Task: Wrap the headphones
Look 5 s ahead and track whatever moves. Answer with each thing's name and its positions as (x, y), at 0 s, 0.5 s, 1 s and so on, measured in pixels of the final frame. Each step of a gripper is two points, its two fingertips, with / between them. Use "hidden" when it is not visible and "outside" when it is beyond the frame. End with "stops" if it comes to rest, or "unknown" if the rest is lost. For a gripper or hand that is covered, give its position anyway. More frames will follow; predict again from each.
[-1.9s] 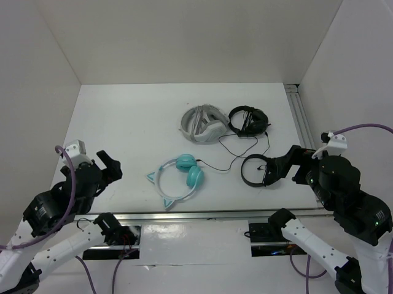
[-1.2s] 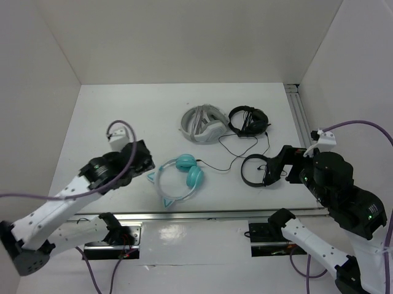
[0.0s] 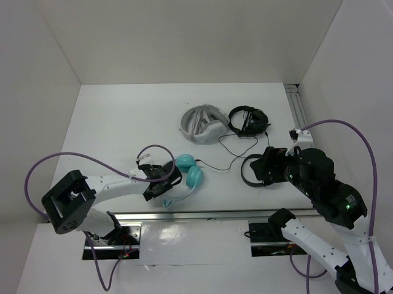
teal cat-ear headphones: (177, 180) (178, 179) (176, 170) (155, 147) (150, 144) (147, 143) (168, 170) (191, 198) (193, 196) (194, 196) (189, 196)
thin black headphone cable: (236, 153) (236, 153) (232, 153) (217, 153) (214, 154) (212, 154) (210, 173) (209, 192) (213, 189) (219, 187) (216, 188)
robot's left gripper: (151, 195)/(165, 188) (158, 192)/(160, 191) (147, 179)/(150, 178) (122, 147)/(126, 147) (118, 142)/(121, 142) (115, 141)/(119, 141) (153, 158)/(155, 159) (179, 172)/(181, 174) (180, 168)/(181, 170) (176, 173)/(178, 175) (172, 171)/(174, 174)
robot's right gripper: (251, 163)/(273, 162) (250, 164)/(272, 162) (236, 164)/(252, 157) (212, 164)/(223, 153) (203, 163)/(211, 153) (210, 156)/(210, 156) (220, 139)/(220, 139) (197, 170)/(197, 170) (201, 164)/(201, 164) (220, 150)/(220, 150) (208, 158)/(208, 158)

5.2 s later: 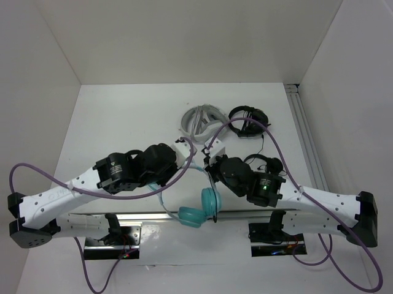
teal cat-ear headphones: (187, 196) (182, 195) (191, 200) (186, 168) (175, 148) (167, 135) (176, 158) (184, 182) (187, 175) (181, 178) (177, 176)
thin black headphone cable: (214, 189) (208, 193) (213, 197) (210, 165) (199, 160) (188, 165) (194, 172) (197, 182) (208, 176) (206, 167) (195, 167)
robot's left gripper: (172, 170)/(174, 173) (169, 170)/(170, 172) (177, 169)/(178, 172) (162, 149)/(165, 150) (141, 137)/(144, 136) (131, 138)/(134, 137) (147, 156)/(150, 156) (163, 170)/(165, 171) (162, 165)/(165, 166) (154, 164)/(157, 165) (154, 160)/(157, 162)
robot's right gripper: (205, 160)/(205, 160) (197, 167)/(198, 164) (190, 168)/(199, 157) (189, 168)/(189, 168) (181, 191)/(181, 191) (176, 201)/(176, 201) (187, 178)/(187, 178) (208, 156)/(208, 156) (216, 138)/(216, 138) (215, 128)/(215, 127) (202, 134)/(202, 134)

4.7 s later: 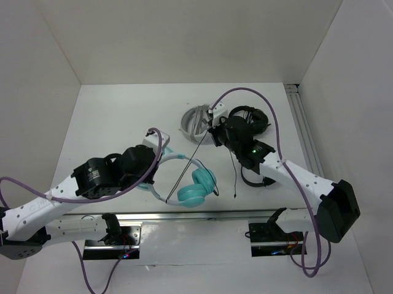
teal cat-ear headphones: (179, 179) (175, 174) (179, 165) (175, 156) (162, 141) (160, 136) (170, 152) (183, 176) (186, 186) (184, 187) (178, 181)
thin black headphone cable: (206, 164) (190, 169) (188, 162) (182, 153) (168, 140) (164, 148) (173, 163) (186, 177) (190, 186) (188, 186) (183, 177)
robot's left gripper: (155, 166)/(157, 167) (152, 158)/(155, 159) (156, 150)/(159, 152) (146, 144)/(149, 144) (130, 143)/(133, 142) (124, 132)/(127, 132) (140, 146)/(143, 146) (164, 167)/(166, 168) (168, 165)/(170, 167) (165, 167)/(167, 169) (160, 164)/(162, 166)
robot's right gripper: (211, 128)/(211, 128) (195, 137)/(195, 136) (175, 156)/(178, 154) (172, 168)/(174, 166) (174, 175)/(174, 175) (167, 207)/(168, 207) (184, 188)/(184, 187) (203, 167)/(203, 167) (206, 158)/(207, 157) (207, 156)/(215, 151) (211, 155)/(224, 149)

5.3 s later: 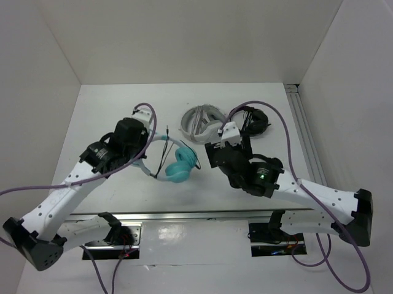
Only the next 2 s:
teal cat-ear headphones: (168, 158) (153, 136) (150, 125) (148, 121) (146, 122)
thin black headphone cable: (171, 153) (157, 132) (152, 122) (149, 118) (146, 120)
robot's left gripper: (143, 145)/(145, 146) (130, 132)/(133, 132) (128, 122)/(130, 122) (121, 119)/(132, 118) (114, 101)/(131, 96)
robot's right gripper: (215, 150)/(238, 143) (220, 148)/(245, 142) (212, 157)/(236, 148) stops

